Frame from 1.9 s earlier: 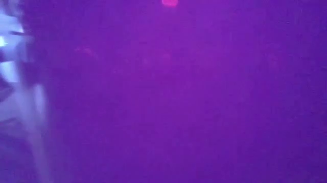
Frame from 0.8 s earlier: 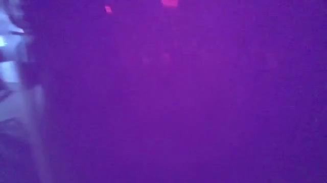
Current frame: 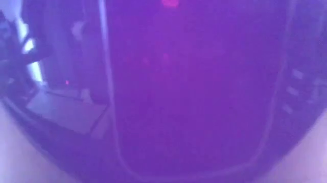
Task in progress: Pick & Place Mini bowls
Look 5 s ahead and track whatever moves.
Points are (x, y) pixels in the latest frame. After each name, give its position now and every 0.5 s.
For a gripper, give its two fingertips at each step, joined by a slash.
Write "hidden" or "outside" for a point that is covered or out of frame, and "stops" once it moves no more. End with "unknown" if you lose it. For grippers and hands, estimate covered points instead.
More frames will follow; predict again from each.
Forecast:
purple mini bowl: (163, 88) (151, 87) (105, 82) (106, 24) (110, 35) (108, 52) (101, 68) (92, 83) (87, 90) (87, 93) (85, 95)
left gripper: outside outside outside outside (92, 36)/(86, 37) (92, 51)/(88, 52) (89, 67)/(85, 67) (88, 78)/(86, 78) (88, 84)/(87, 86) (90, 87)/(90, 89) (88, 90)/(89, 92)
right gripper: outside outside outside outside (207, 12)/(231, 18) (197, 9)/(206, 17) (190, 10)/(193, 17) (190, 13)/(192, 18) (190, 14)/(193, 20) (191, 15)/(194, 21) (191, 16)/(194, 22)

